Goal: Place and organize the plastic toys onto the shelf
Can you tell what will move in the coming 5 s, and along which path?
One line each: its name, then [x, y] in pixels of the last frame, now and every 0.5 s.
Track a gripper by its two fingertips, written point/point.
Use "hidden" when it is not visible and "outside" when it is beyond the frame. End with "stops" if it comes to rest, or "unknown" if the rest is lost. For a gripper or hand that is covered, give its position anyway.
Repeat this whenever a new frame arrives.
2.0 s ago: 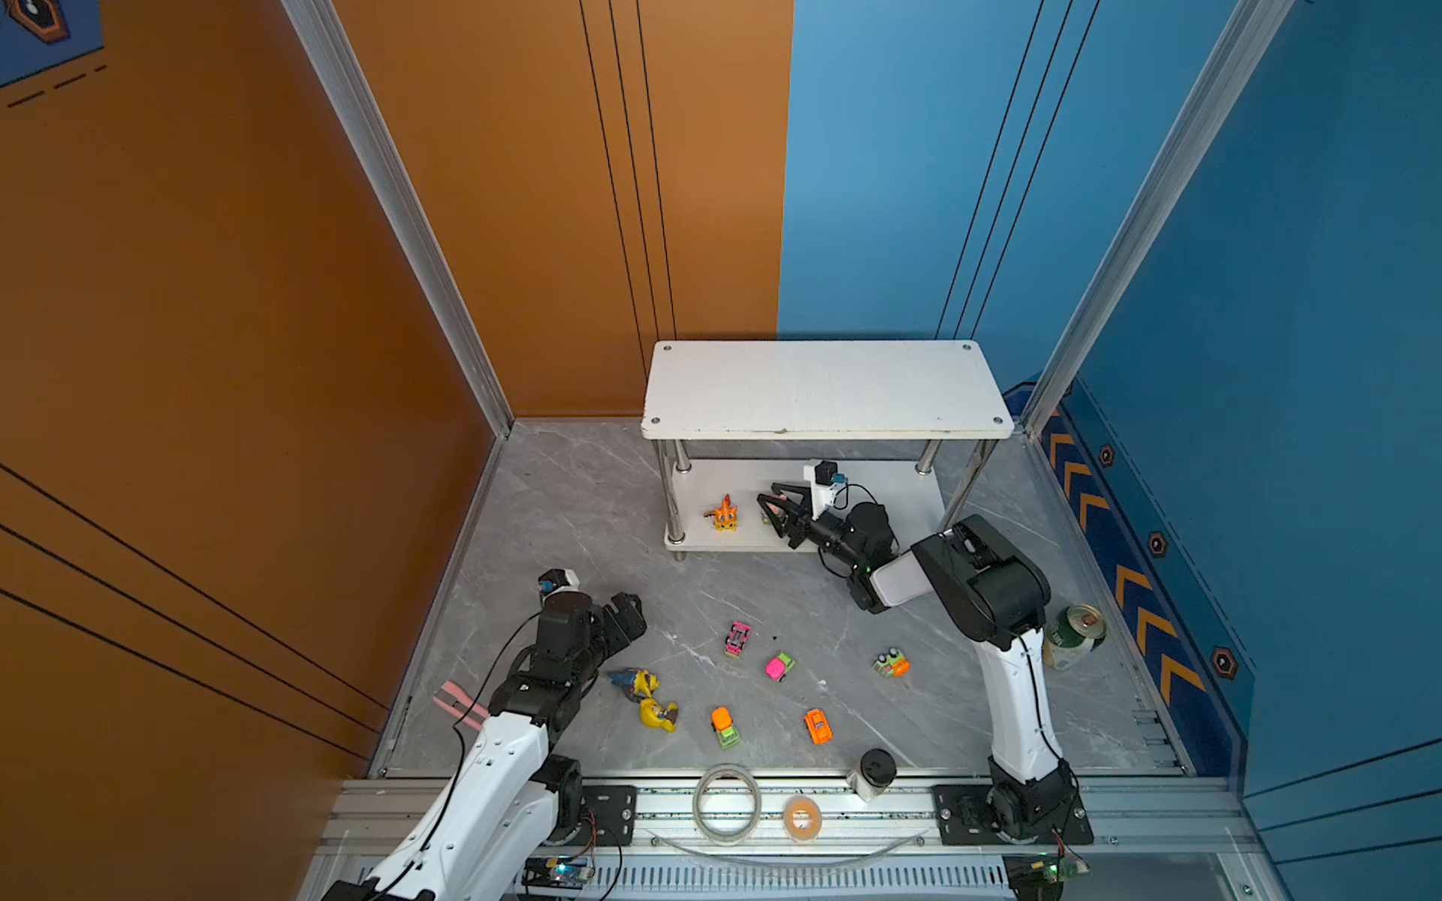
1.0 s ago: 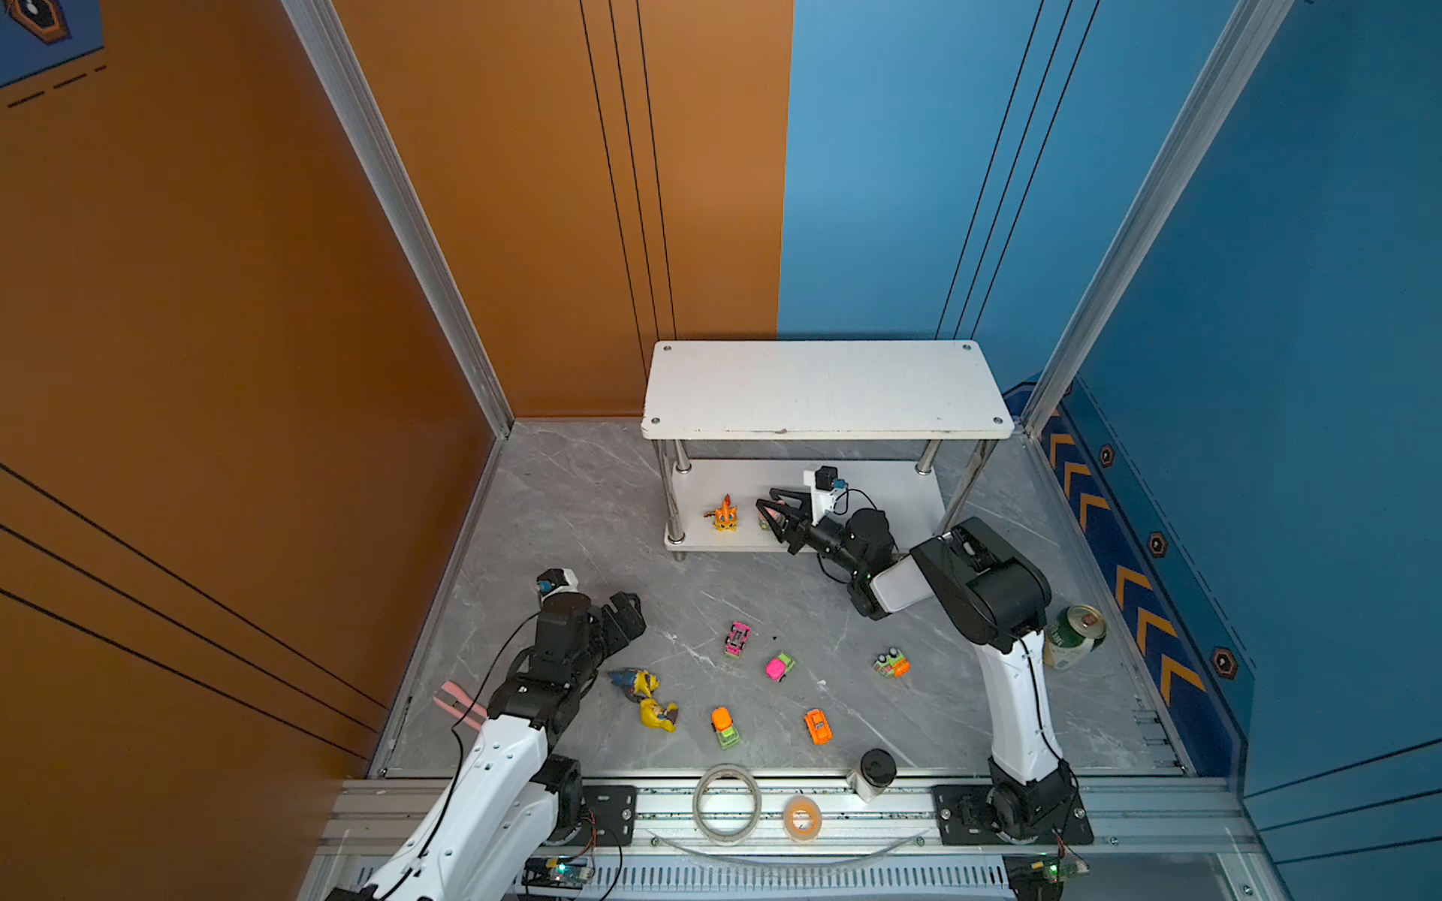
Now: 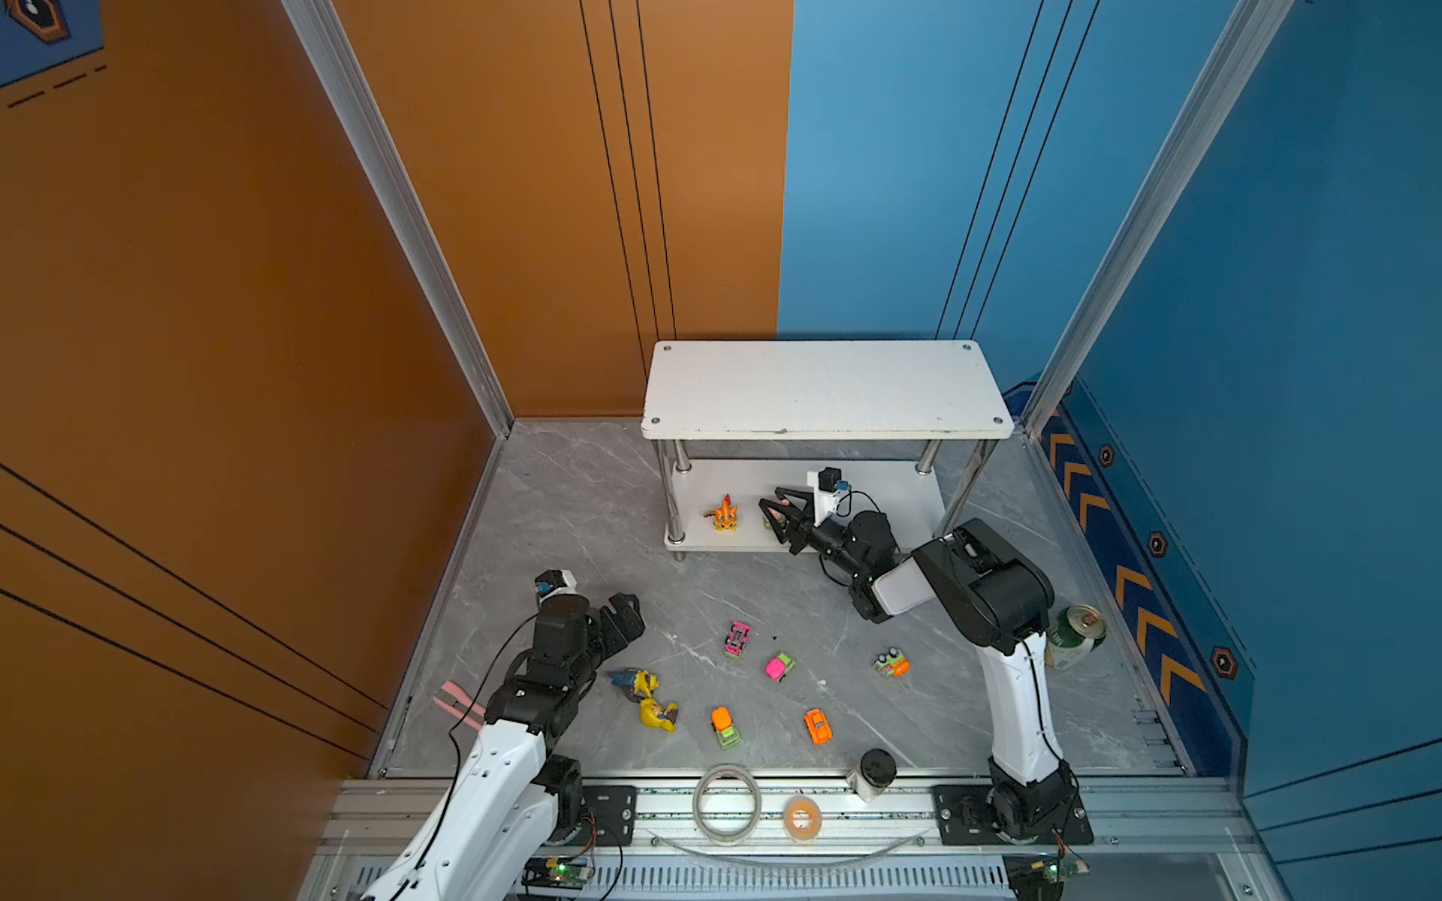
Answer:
robot's left gripper: [593, 626]/[636, 599] [592, 626]/[636, 600] [585, 636]/[629, 609] [575, 654]/[608, 631] [569, 662]/[606, 635] [568, 662]/[605, 633] [567, 658]/[605, 628] [564, 662]/[601, 632] [565, 660]/[603, 629] [563, 662]/[603, 628] [536, 652]/[573, 609]
robot's right gripper: [762, 501]/[777, 491] [759, 504]/[791, 482] [737, 553]/[784, 528] [693, 678]/[717, 639] [661, 717]/[663, 712] [654, 739]/[654, 738] [652, 714]/[653, 713] [646, 700]/[646, 699] [647, 751]/[648, 750] [645, 743]/[650, 703] [650, 743]/[640, 707]

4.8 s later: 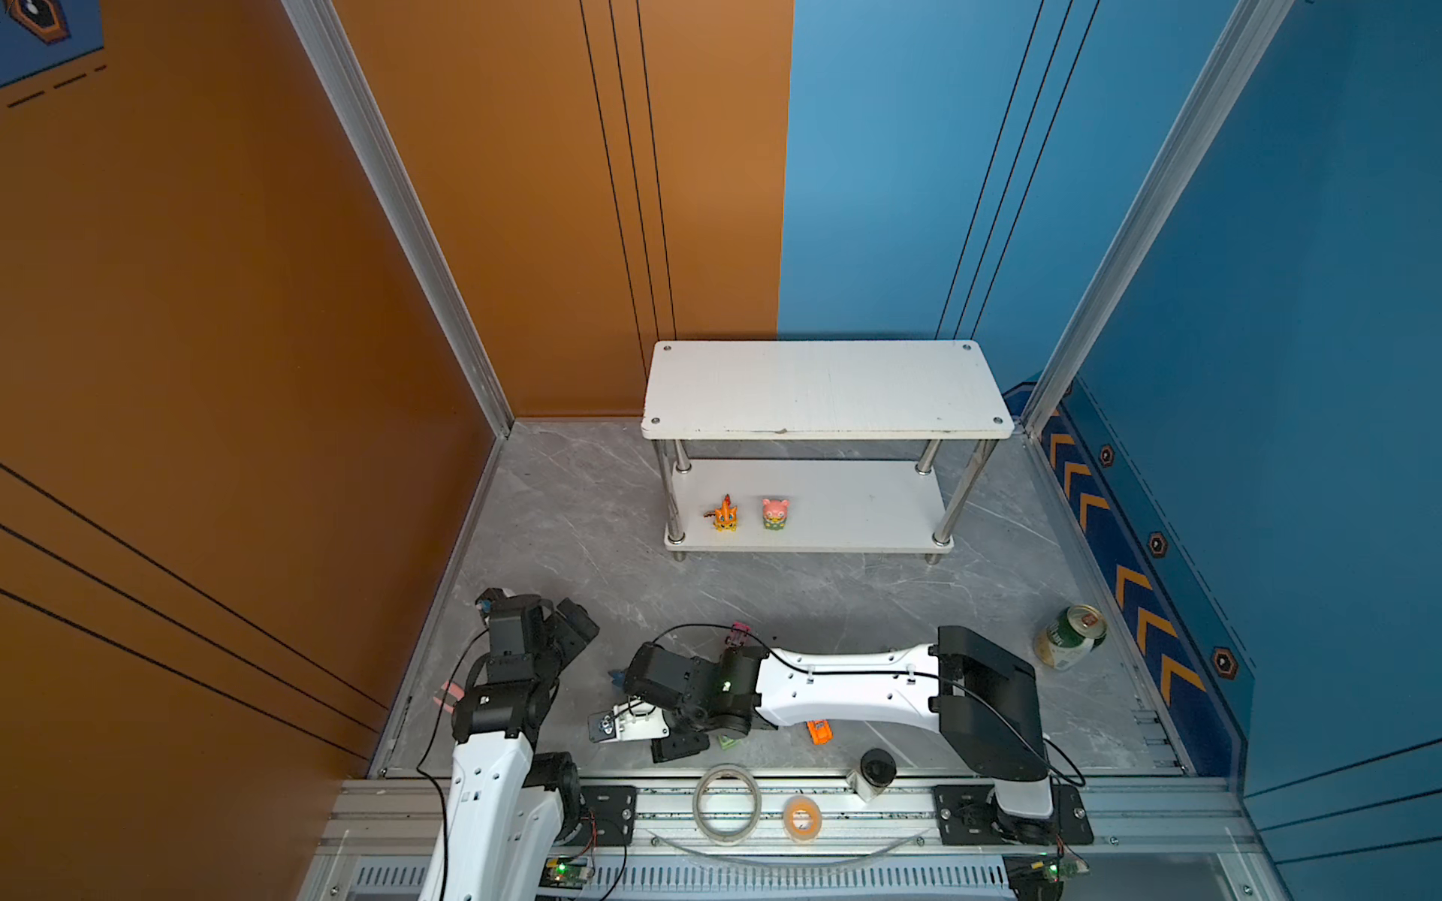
yellow figurine: hidden hidden hidden hidden hidden [674, 651] [729, 580] [804, 511] [830, 498] stops
robot's right gripper: [654, 745]/[648, 700] [643, 744]/[630, 709] [637, 743]/[622, 701] [627, 742]/[617, 705] [630, 740]/[626, 719] [650, 716]/[652, 696] [724, 548]/[740, 536] [812, 497]/[830, 494] [813, 501]/[830, 500] stops

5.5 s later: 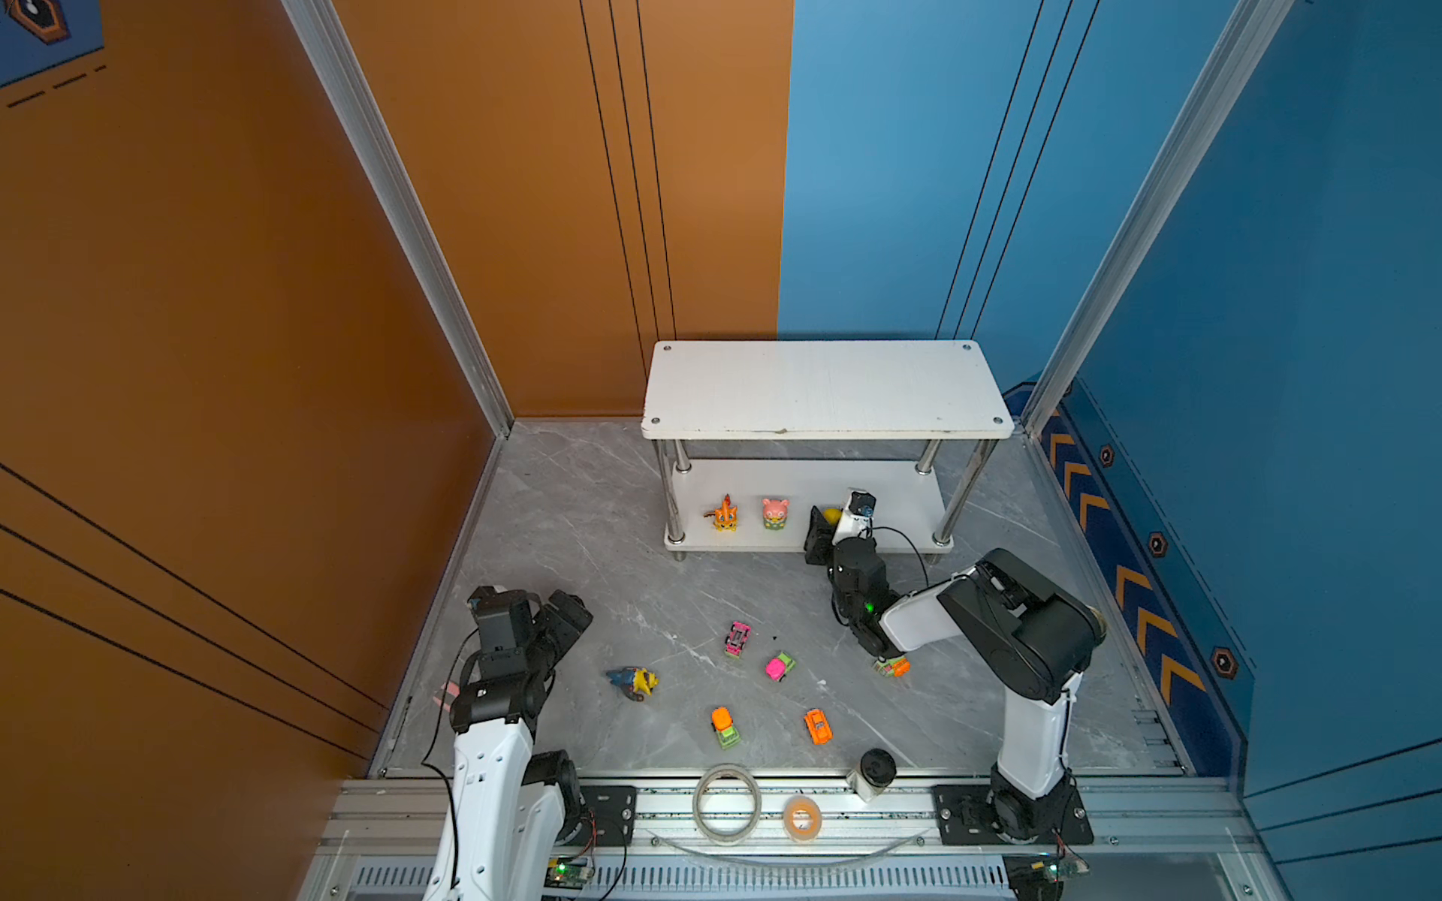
robot's left gripper: [544, 642]/[578, 600] [543, 642]/[578, 600] [544, 641]/[579, 599] [544, 640]/[579, 598] [545, 642]/[579, 599] [545, 640]/[579, 598] [545, 640]/[580, 598] [552, 645]/[580, 612] [588, 695]/[632, 660] [607, 690]/[638, 665] [638, 670]/[653, 661]
robot's right gripper: [814, 509]/[840, 512] [815, 504]/[847, 506] [839, 511]/[850, 511] [850, 534]/[850, 534] [832, 534]/[832, 535] [827, 529]/[828, 529] [822, 535]/[823, 535] [767, 597]/[767, 596] [730, 611]/[731, 610] [761, 588]/[763, 587] [780, 589]/[782, 588]

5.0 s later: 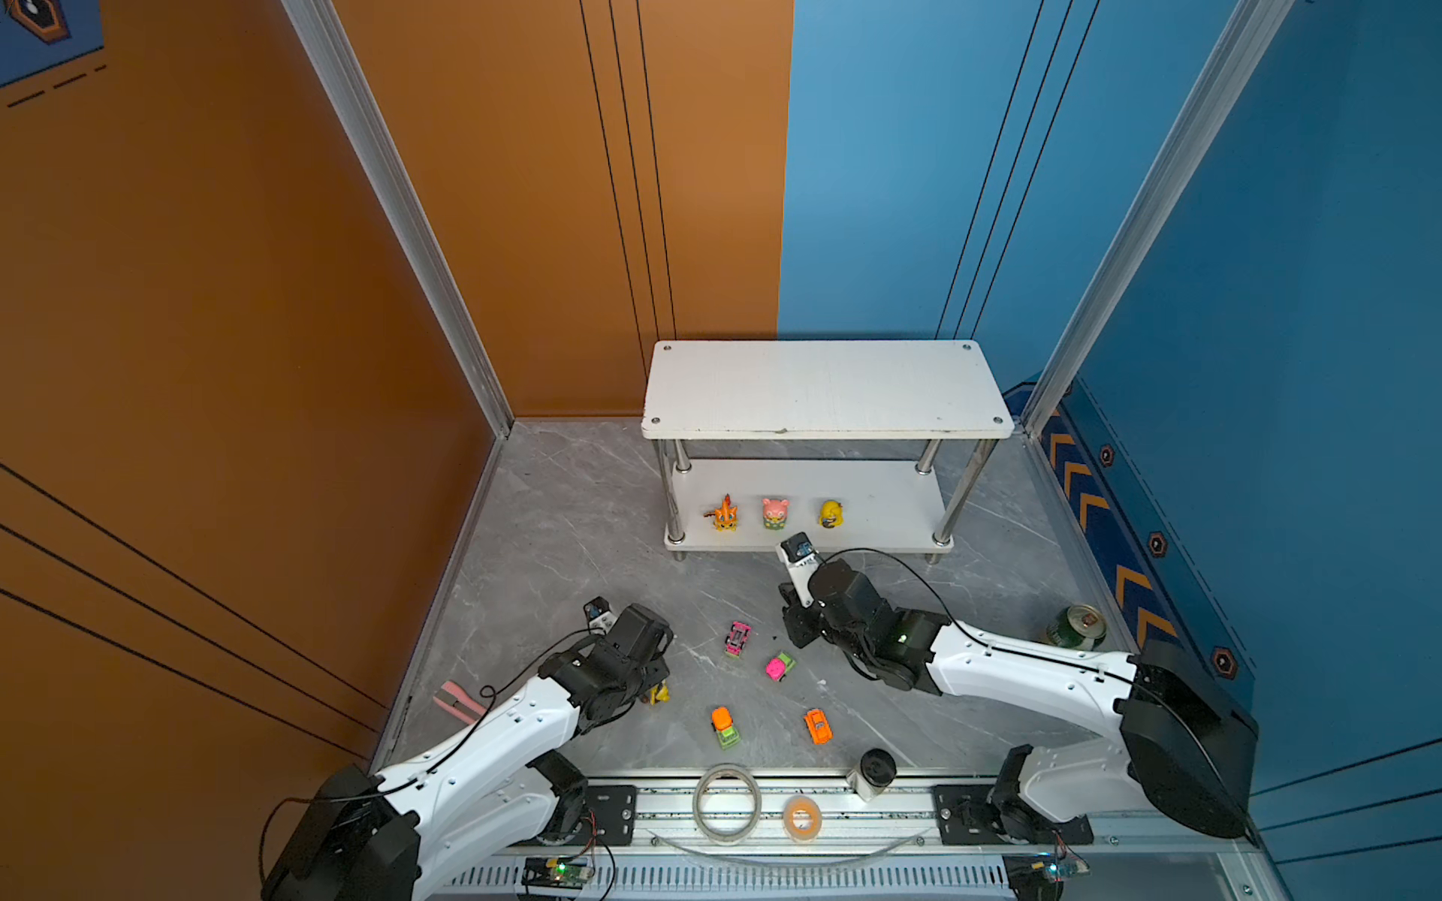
blue and yellow figurine: [647, 687] [666, 656] [686, 637] [693, 645] [683, 660] [656, 684] [648, 683] [645, 680] [643, 671] stops
robot's left gripper: [638, 670]/[653, 661] [661, 618]/[677, 613] [686, 607]/[700, 610] [697, 611]/[711, 616] [700, 613]/[714, 619] [705, 612]/[707, 612] [632, 605]/[634, 605] [608, 642]/[610, 640] [612, 637]/[615, 635] stops
robot's right gripper: [780, 589]/[782, 588] [769, 599]/[772, 597] [707, 634]/[719, 624] [709, 642]/[725, 627] [711, 646]/[730, 627] [704, 673]/[720, 649] [687, 688]/[692, 682] [667, 726]/[671, 721] [665, 664]/[673, 657] [659, 659]/[683, 649] [643, 658]/[665, 654]

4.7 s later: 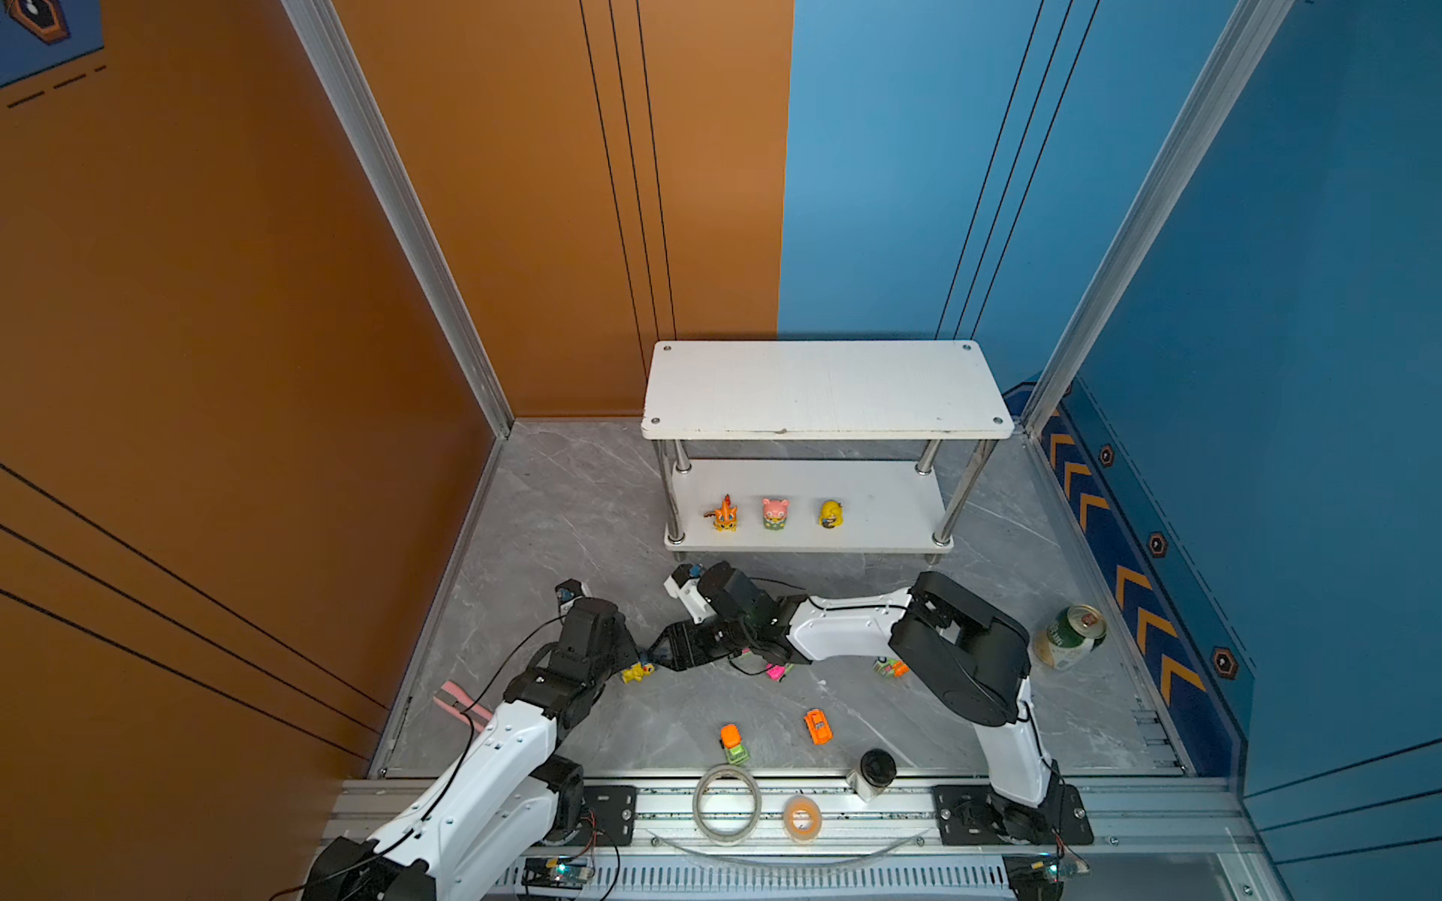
blue and yellow figurine: [642, 664] [640, 664] hidden [651, 651] [692, 649] [749, 640] hidden hidden hidden hidden hidden
robot's right gripper: [649, 656]/[671, 650] [645, 658]/[660, 655] [645, 653]/[651, 653] [655, 636]/[660, 635] [699, 636]/[701, 633] [752, 621]/[753, 618] [815, 640]/[815, 637] [815, 651]/[815, 643] [816, 653]/[819, 624] [804, 638]/[860, 615] [802, 640]/[852, 636]

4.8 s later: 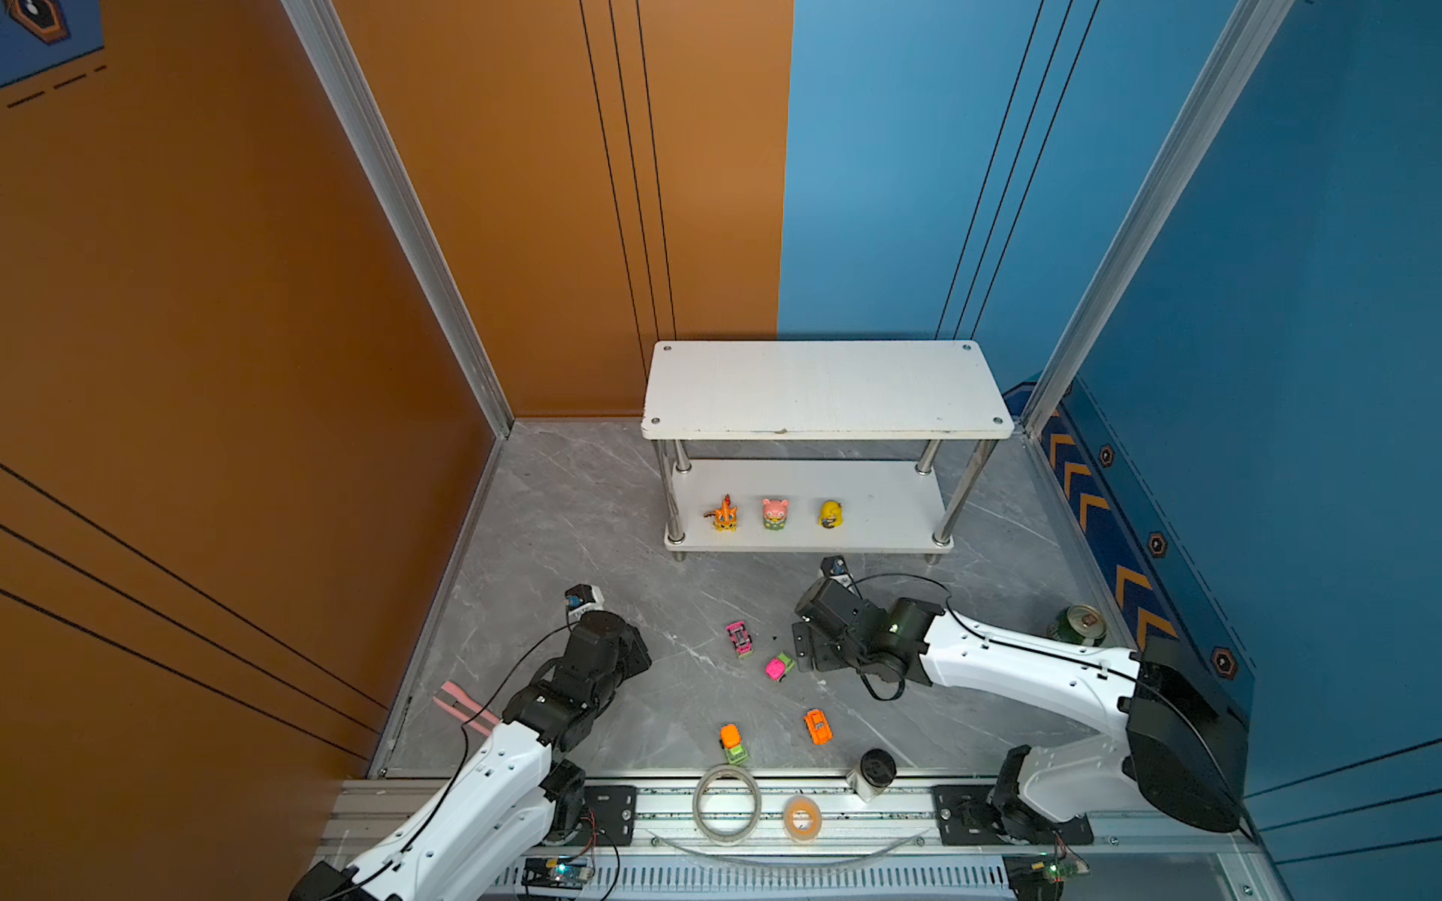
robot's right gripper: [800, 641]/[857, 631] [807, 646]/[843, 644] [819, 648]/[839, 647] [851, 609]/[871, 609] [882, 548]/[902, 548] [877, 527]/[896, 527] [878, 521]/[897, 521] [876, 518]/[895, 518] stops

